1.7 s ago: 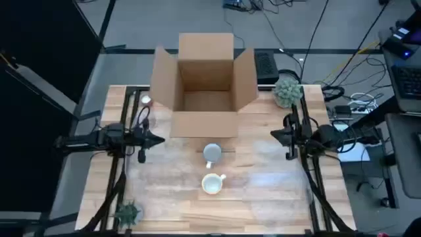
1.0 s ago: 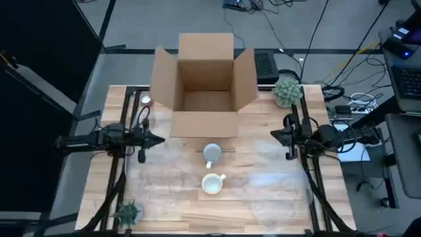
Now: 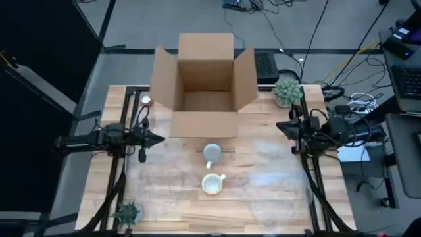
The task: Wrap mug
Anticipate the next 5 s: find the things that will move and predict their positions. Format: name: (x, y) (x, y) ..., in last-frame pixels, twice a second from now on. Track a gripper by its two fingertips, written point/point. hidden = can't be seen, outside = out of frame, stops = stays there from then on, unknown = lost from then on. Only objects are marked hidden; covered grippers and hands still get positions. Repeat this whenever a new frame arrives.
clear bubble wrap sheet: (276, 183) (276, 183) (276, 183) (276, 183) (276, 183) (276, 183) (276, 183) (276, 183) (275, 178) (274, 172) (273, 173)
right gripper: (276, 123)/(276, 125) (273, 127)/(273, 129) (270, 131)/(270, 133) (269, 135)/(269, 139) (268, 139)/(268, 144) (267, 144)/(266, 153) (262, 156)/(265, 172) (257, 164)/(261, 177) (261, 154)/(264, 161) (266, 141)/(269, 145) (255, 157)/(262, 165)

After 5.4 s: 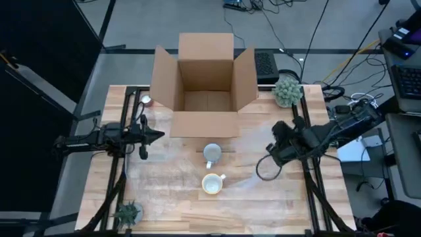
right gripper: (266, 147)/(268, 149) (276, 136)/(276, 143) (272, 135)/(275, 145) (261, 150)/(265, 159) (257, 145)/(259, 155) (255, 143)/(258, 153) (256, 152)/(259, 164) (256, 161)/(261, 174) (248, 162)/(253, 174) (233, 158)/(239, 166) (219, 154)/(226, 159)

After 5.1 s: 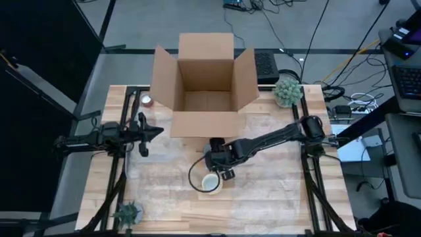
light blue mug: (212, 154) (213, 154) (237, 153) (266, 157) (270, 159) (274, 161) stops
right gripper: (216, 153)/(223, 158) (218, 155)/(222, 157) (242, 153)/(245, 155) (270, 159)/(272, 162) (272, 161)/(275, 166) (275, 163)/(278, 169) (267, 176)/(268, 187) (258, 194)/(253, 207) (248, 213)/(249, 227) (243, 222)/(247, 232) (247, 224)/(249, 227)

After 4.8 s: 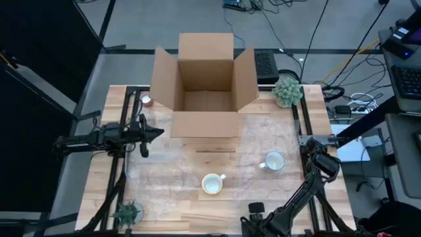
clear bubble wrap sheet: (268, 171) (268, 171) (270, 166) (271, 159) (272, 156) (273, 153) stops
left gripper: (164, 130)/(164, 132) (164, 130)/(164, 132) (164, 130)/(164, 132) (164, 130)/(164, 132) (164, 131)/(164, 133) (164, 131)/(164, 133) (163, 130)/(163, 132) (165, 127)/(165, 129) (175, 130)/(175, 132) (180, 146)/(180, 147) (183, 161)/(183, 163)
right gripper: (246, 227)/(248, 230) (249, 220)/(251, 222) (259, 194)/(260, 196) (259, 174)/(261, 176) (264, 160)/(266, 162) (270, 146)/(272, 149) (272, 141)/(274, 144) (273, 139)/(275, 141) (276, 135)/(278, 137) (277, 138)/(279, 141) (274, 147)/(276, 149)

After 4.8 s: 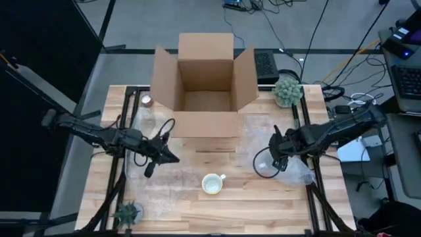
light blue mug: (274, 161) (272, 161) (272, 161) (272, 161) (272, 161) (272, 161) (272, 161) (272, 161) (272, 162) (265, 167) (254, 180)
clear bubble wrap sheet: (274, 151) (272, 148) (272, 147) (272, 147) (272, 147) (272, 147) (272, 147) (272, 147) (271, 147) (267, 156) (258, 168)
left gripper: (180, 159)/(179, 161) (188, 165)/(188, 167) (193, 166)/(193, 168) (191, 153)/(192, 155) (190, 140)/(191, 142) (189, 128)/(189, 129) (189, 145)/(189, 146) (189, 162)/(189, 164) (188, 163)/(188, 165) (189, 164)/(189, 166) (191, 166)/(191, 168)
right gripper: (276, 144)/(278, 147) (272, 150)/(274, 153) (270, 152)/(272, 155) (270, 152)/(272, 155) (270, 152)/(272, 155) (270, 152)/(272, 155) (270, 152)/(272, 155) (270, 152)/(272, 155) (269, 153)/(271, 155) (265, 157)/(267, 160) (253, 169)/(255, 172)

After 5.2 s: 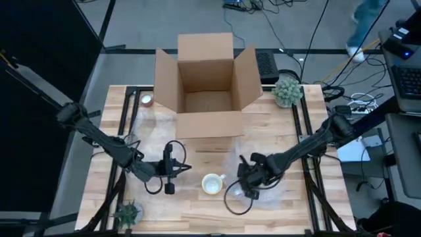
left gripper: (191, 167)/(191, 169) (202, 182)/(202, 184) (210, 182)/(210, 184) (231, 186)/(231, 188) (238, 185)/(238, 187) stops
right gripper: (247, 175)/(249, 178) (241, 179)/(243, 182) (245, 176)/(248, 182) (241, 179)/(245, 185) (241, 180)/(245, 186) (245, 178)/(248, 185) (255, 176)/(259, 187) (258, 179)/(263, 189) (246, 179)/(250, 187) (247, 178)/(251, 185) (256, 175)/(260, 185)

